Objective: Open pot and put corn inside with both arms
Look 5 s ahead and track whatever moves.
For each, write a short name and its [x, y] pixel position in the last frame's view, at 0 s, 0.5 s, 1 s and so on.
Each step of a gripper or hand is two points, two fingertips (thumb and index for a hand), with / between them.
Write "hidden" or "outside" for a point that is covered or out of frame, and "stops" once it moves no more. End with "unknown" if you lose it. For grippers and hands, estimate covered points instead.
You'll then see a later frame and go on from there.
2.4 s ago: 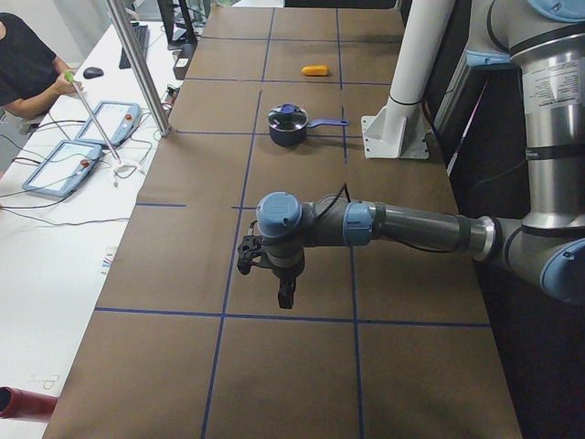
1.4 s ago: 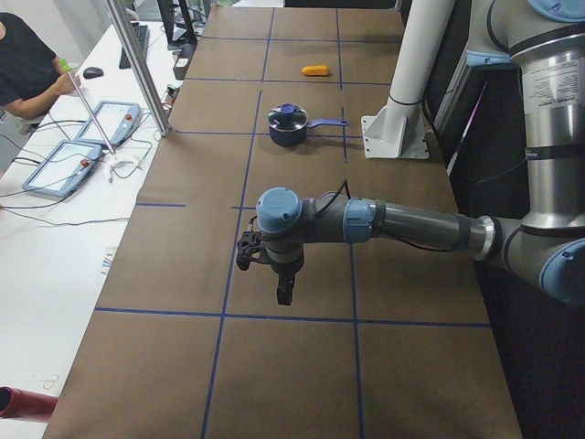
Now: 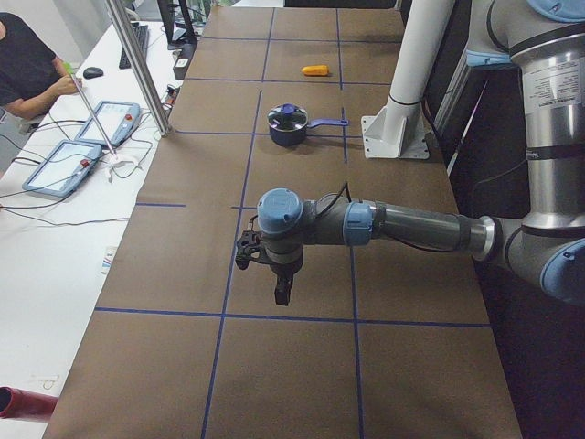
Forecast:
glass lid with blue knob: [287, 115] [287, 115] [287, 115] [287, 115] [287, 115] [287, 115] [287, 115] [287, 115] [286, 114] [285, 115] [289, 146]
reacher stick with green handle: [93, 119] [93, 119] [93, 119] [93, 119] [95, 127] [98, 136] stops
left gripper: [282, 305]/[283, 299] [274, 283]/[276, 277] [267, 260]/[269, 255] [263, 214]/[264, 209] [273, 163]/[274, 158] [283, 111]/[284, 107] [283, 111]/[284, 107] [283, 111]/[284, 108] [282, 110]/[283, 106] [281, 110]/[282, 106] [284, 143]/[286, 139]
human hand on the right: [65, 70]/[71, 74] [65, 70]/[71, 74] [65, 70]/[71, 74] [64, 70]/[70, 73] [65, 69]/[72, 73] [66, 69]/[73, 72] [73, 71]/[81, 73] [80, 73]/[89, 73] stops

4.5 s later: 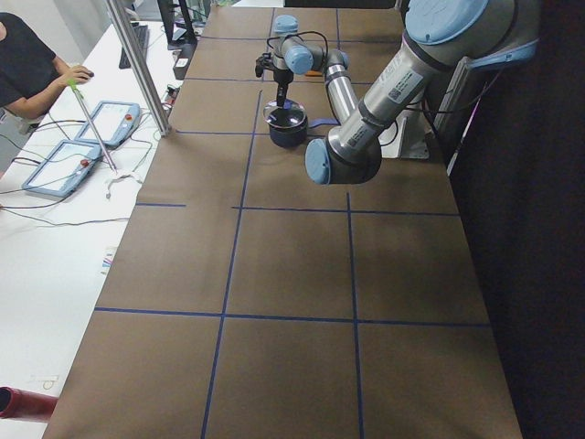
glass lid with blue knob: [284, 112] [289, 143] [293, 174] [295, 190] stops
yellow corn cob: [315, 70] [315, 70] [315, 70] [315, 70] [315, 70] [315, 70] [315, 70] [315, 70] [313, 74] [308, 81] [302, 92]
left gripper: [281, 107]/[282, 103] [284, 139]/[285, 135] [286, 172]/[289, 168] [284, 186]/[287, 182] [278, 184]/[280, 179] [281, 189]/[282, 185] [283, 194]/[285, 189] stops
right gripper: outside outside outside outside [299, 34]/[299, 30] [305, 54]/[305, 50] [312, 74]/[313, 69] [314, 74]/[315, 70] [313, 78]/[314, 74] [308, 85]/[309, 80] [303, 95]/[303, 91]
human hand on the left: [75, 73]/[87, 77] [75, 73]/[86, 76] [74, 72]/[85, 76] [74, 72]/[85, 76] [74, 72]/[85, 76] [74, 72]/[85, 76] [74, 72]/[86, 76] [74, 72]/[86, 76] [72, 72]/[83, 75] [68, 71]/[75, 74] outside
human hand on the right: [83, 74]/[94, 74] [82, 74]/[93, 74] [82, 73]/[92, 73] [81, 73]/[91, 73] [81, 73]/[91, 73] [82, 73]/[92, 73] [82, 73]/[93, 73] [82, 73]/[93, 73] [79, 72]/[88, 72] [71, 70]/[79, 71] [68, 71]/[74, 71]

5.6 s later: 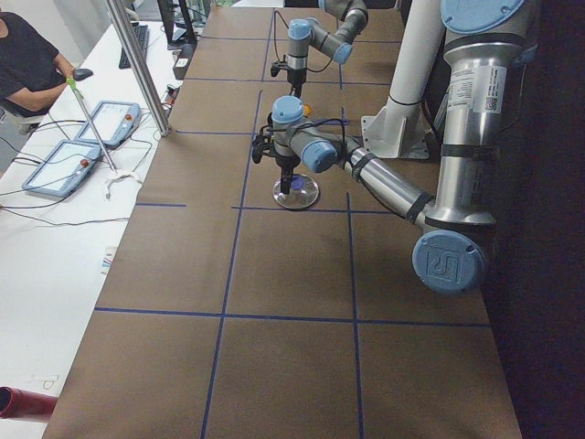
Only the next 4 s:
yellow corn cob: [296, 109] hidden hidden hidden [290, 125] stops
left gripper: [285, 194]/[287, 189] [285, 194]/[287, 189] [282, 215]/[284, 210] [279, 240]/[281, 233] [276, 264]/[278, 257] [282, 279]/[283, 272] [289, 290]/[290, 282] [289, 284]/[289, 276] [288, 284]/[288, 276]
right gripper: [296, 112]/[296, 107] [294, 115]/[294, 110] [296, 85]/[296, 81] [300, 51]/[300, 47] [303, 17]/[303, 14] outside outside outside outside
human hand on the left: outside [63, 58]/[72, 63] [65, 61]/[74, 65] [67, 64]/[75, 67] [69, 67]/[77, 69] [68, 69]/[75, 70] [67, 70]/[73, 71] outside outside

